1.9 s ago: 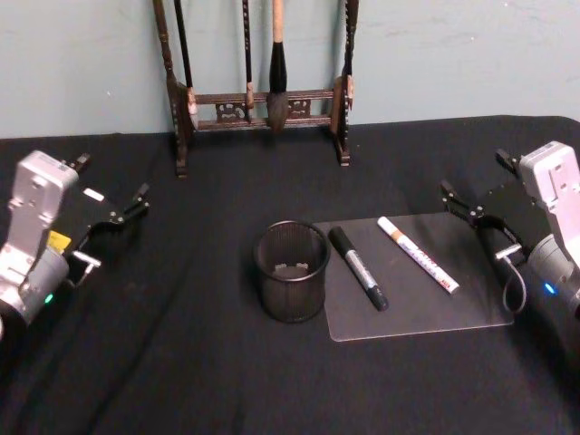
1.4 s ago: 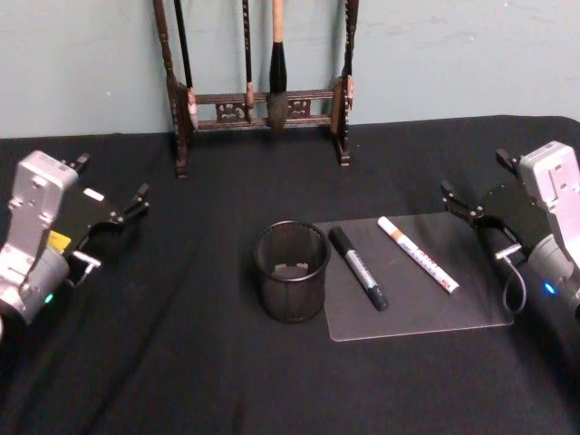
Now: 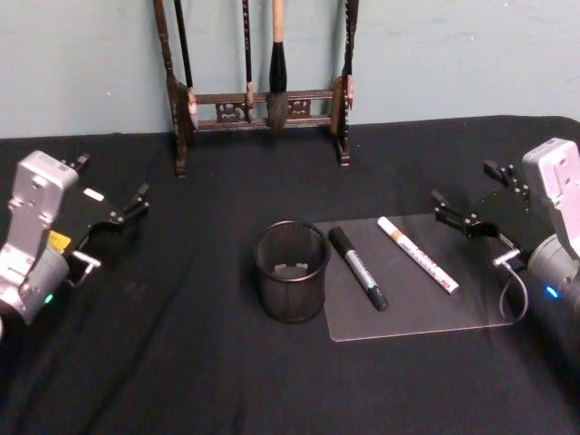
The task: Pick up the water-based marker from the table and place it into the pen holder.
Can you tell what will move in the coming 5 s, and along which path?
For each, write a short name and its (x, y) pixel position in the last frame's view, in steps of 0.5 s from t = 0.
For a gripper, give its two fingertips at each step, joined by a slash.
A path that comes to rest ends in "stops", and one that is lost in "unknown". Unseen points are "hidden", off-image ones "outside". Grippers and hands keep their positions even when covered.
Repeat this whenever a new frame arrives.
white paint marker: (418, 255) (418, 255) (418, 255) (418, 255) (418, 255) (418, 255) (418, 255) (418, 255) (418, 255) (416, 249) (414, 242)
robot's right gripper: (438, 200)/(488, 170) (417, 220)/(461, 191) (397, 236)/(437, 208) (386, 248)/(424, 220) (384, 256)/(421, 227) (387, 260)/(423, 232) (389, 263)/(425, 234) (389, 266)/(426, 237) (390, 265)/(425, 237) (397, 258)/(416, 243) (405, 253)/(412, 248)

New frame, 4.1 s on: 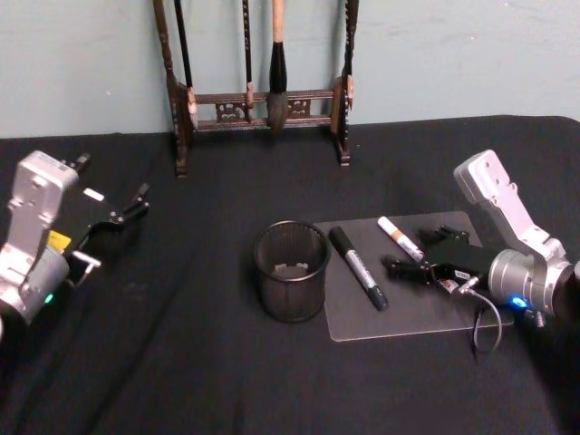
white paint marker: (418, 255) (416, 248) (414, 241) (405, 222) (371, 154) (309, 157) (275, 177) (264, 194) (262, 209) (269, 236) (276, 256)
robot's right gripper: (390, 264)/(423, 238) (399, 257)/(415, 244) (405, 253)/(412, 248) (400, 218)/(407, 213) (365, 161)/(374, 154) (306, 167)/(314, 160) (274, 189)/(281, 182) (264, 205)/(271, 198) (262, 214)/(269, 207) (257, 216)/(271, 202) (248, 225)/(279, 193)

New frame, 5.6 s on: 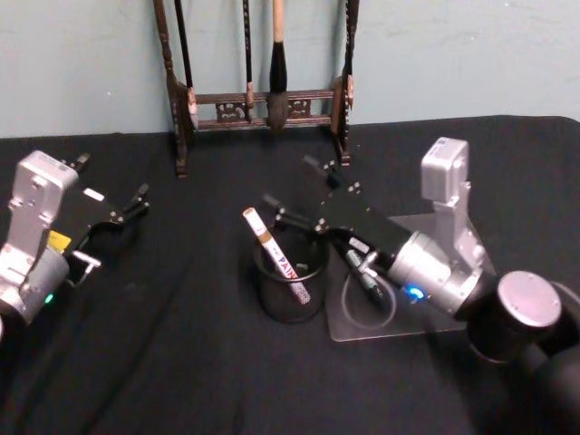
robot's right gripper: (269, 203)/(307, 167) (338, 193)/(381, 162) (351, 232)/(391, 200) (340, 251)/(378, 221) (332, 261)/(369, 231) (329, 267)/(365, 236) (329, 271)/(365, 240) (329, 274)/(364, 243) (329, 276)/(365, 245) (330, 275)/(364, 245) (337, 268)/(356, 251)

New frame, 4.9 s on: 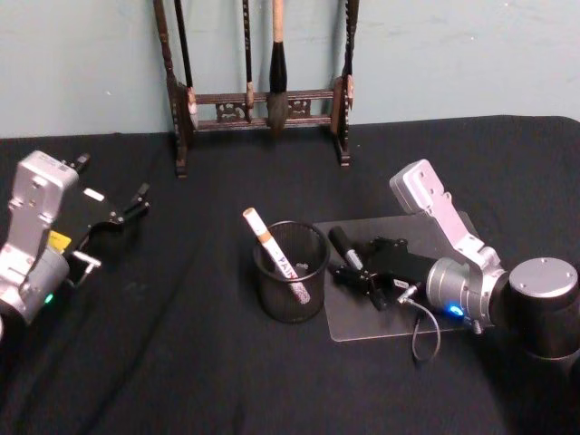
black marker: (358, 268) (356, 264) (354, 225) (341, 188) (313, 170) (283, 182) (274, 195) (276, 221) (286, 249) stops
robot's right gripper: (335, 269)/(358, 249) (344, 263)/(352, 256) (342, 240)/(351, 233) (340, 179)/(349, 171) (299, 169)/(308, 161) (272, 187)/(281, 180) (267, 201)/(275, 192) (265, 207)/(273, 198) (258, 210)/(278, 191) (251, 219)/(286, 185) (281, 184)/(320, 151)

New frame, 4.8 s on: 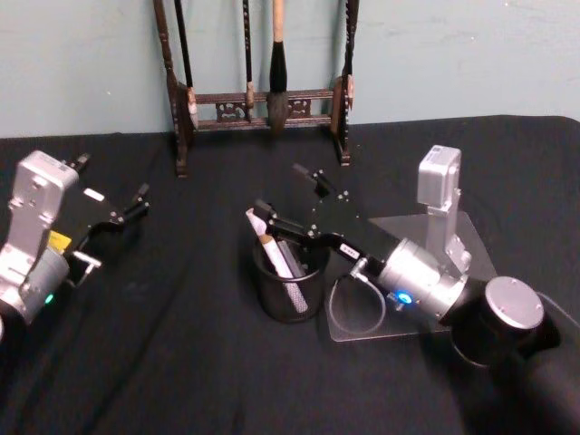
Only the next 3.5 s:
robot's right gripper: (260, 208)/(296, 174) (340, 154)/(386, 125) (394, 177)/(443, 154) (386, 192)/(434, 167) stops

